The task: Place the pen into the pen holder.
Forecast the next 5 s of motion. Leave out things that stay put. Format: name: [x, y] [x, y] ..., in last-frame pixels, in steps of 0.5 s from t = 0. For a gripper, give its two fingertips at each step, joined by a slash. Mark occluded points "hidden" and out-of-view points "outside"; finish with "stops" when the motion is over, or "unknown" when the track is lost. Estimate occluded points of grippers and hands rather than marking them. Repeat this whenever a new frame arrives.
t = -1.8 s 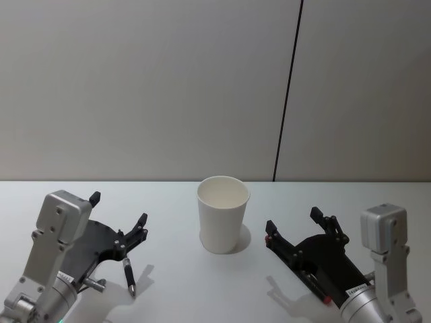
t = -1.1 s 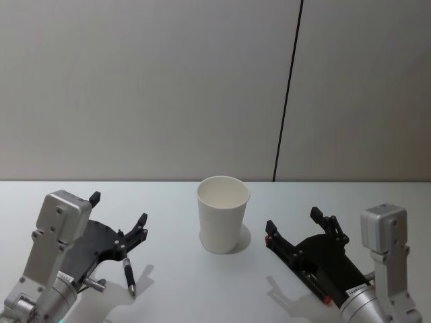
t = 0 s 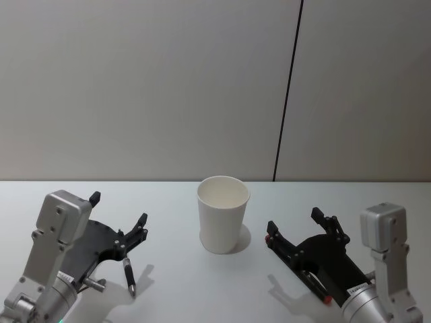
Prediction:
black marker with red ends: [298, 269] [298, 269] [298, 269] [298, 269] [298, 269] [298, 269] [298, 269] [298, 269] [297, 269] [296, 266] [296, 251]
robot's right gripper: [272, 222]/[315, 209] [280, 229]/[322, 214] [281, 237]/[322, 220] [279, 249]/[318, 232] [280, 260]/[319, 243] [277, 266]/[315, 250] [275, 268]/[314, 254] [277, 268]/[309, 256] [286, 265]/[301, 260] [290, 264]/[298, 261] [290, 252]/[298, 250]

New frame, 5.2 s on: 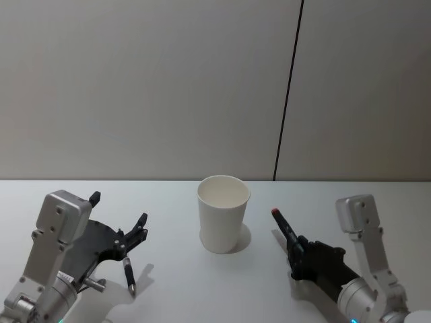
black marker with red ends: [296, 245] [300, 205] [302, 160] [290, 132] [266, 128] [242, 124] [231, 137] [224, 146] [220, 151] [213, 175] [207, 194]
robot's right gripper: [291, 239]/[299, 236] [297, 201]/[305, 199] [303, 155]/[312, 154] [286, 120]/[294, 119] [258, 116]/[266, 115] [239, 123]/[247, 121] [228, 134]/[237, 132] [221, 144]/[230, 142] [216, 149]/[225, 147] [205, 152]/[232, 144] [199, 155]/[239, 143]

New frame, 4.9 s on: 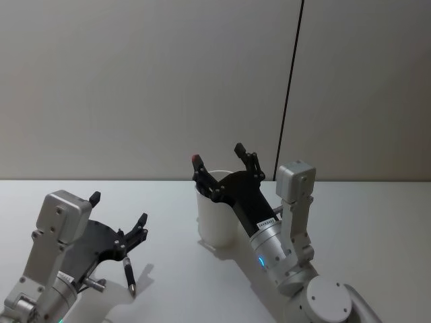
robot's left gripper: [97, 192]/[142, 214] [97, 192]/[142, 214] [97, 192]/[142, 214] [97, 192]/[142, 214] [97, 192]/[142, 214] [97, 192]/[142, 214] [98, 193]/[142, 215] [103, 208]/[147, 228] [105, 227]/[148, 245] [105, 238]/[146, 255] [105, 245]/[146, 262]
robot's right gripper: [198, 155]/[239, 143] [212, 150]/[253, 140] [226, 148]/[268, 140] [244, 169]/[286, 160] [263, 200]/[305, 188] [270, 221]/[314, 208] stops

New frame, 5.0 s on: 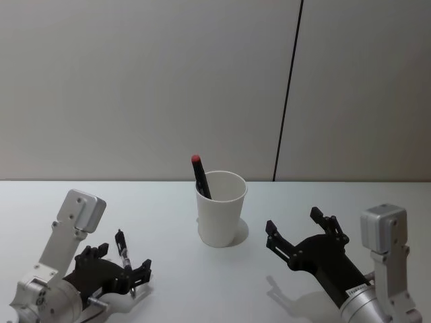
robot's left gripper: [105, 245]/[146, 262] [105, 250]/[146, 266] [107, 254]/[147, 271] [110, 256]/[148, 271] [112, 258]/[146, 271] [112, 259]/[142, 271] [112, 259]/[138, 269] [114, 260]/[135, 268] [115, 261]/[132, 267] [117, 262]/[130, 267] [119, 263]/[128, 266]

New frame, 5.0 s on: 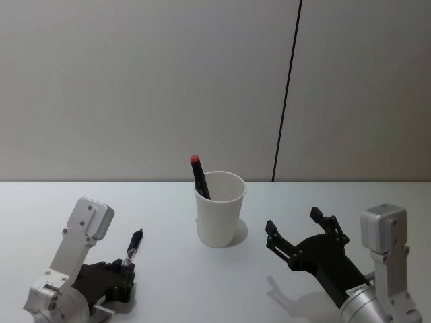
black and silver pen: [127, 261] [130, 251] [132, 241] [134, 231] [154, 207] [173, 184] [210, 192] [238, 205] [242, 209] [245, 212] [246, 212]
robot's left gripper: [119, 263]/[128, 266] [120, 263]/[126, 266] [120, 259]/[127, 262] [121, 236]/[128, 239] [130, 209]/[137, 213] [155, 193]/[162, 198] [192, 200]/[198, 206] [217, 212]/[222, 219] [223, 216]/[228, 223] stops
robot's right gripper: [271, 221]/[314, 208] [271, 221]/[314, 208] [271, 221]/[314, 208] [271, 221]/[314, 208] [271, 221]/[314, 208] [271, 221]/[314, 208] [271, 221]/[315, 208] [272, 222]/[314, 207] [279, 225]/[317, 209] [291, 225]/[323, 213] [300, 221]/[322, 215]

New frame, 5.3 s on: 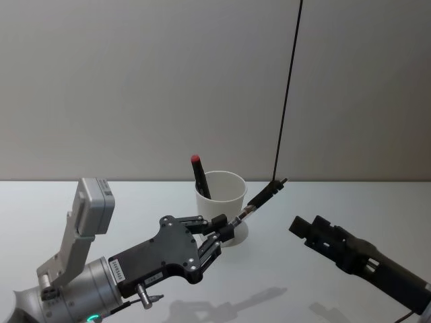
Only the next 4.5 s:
robot's left gripper: [226, 218]/[231, 224] [226, 218]/[231, 224] [226, 218]/[231, 224] [226, 218]/[231, 224] [226, 218]/[231, 224] [226, 218]/[231, 224] [226, 218]/[231, 224] [226, 218]/[231, 224] [226, 218]/[230, 224] [224, 210]/[238, 230]
robot's right gripper: [296, 220]/[317, 217] [275, 220]/[300, 221] [269, 204]/[294, 209] [268, 188]/[293, 197] [262, 184]/[289, 196] [256, 182]/[285, 196] [256, 182]/[279, 194] [264, 187]/[273, 191] [266, 188]/[271, 191] [267, 189]/[271, 191]

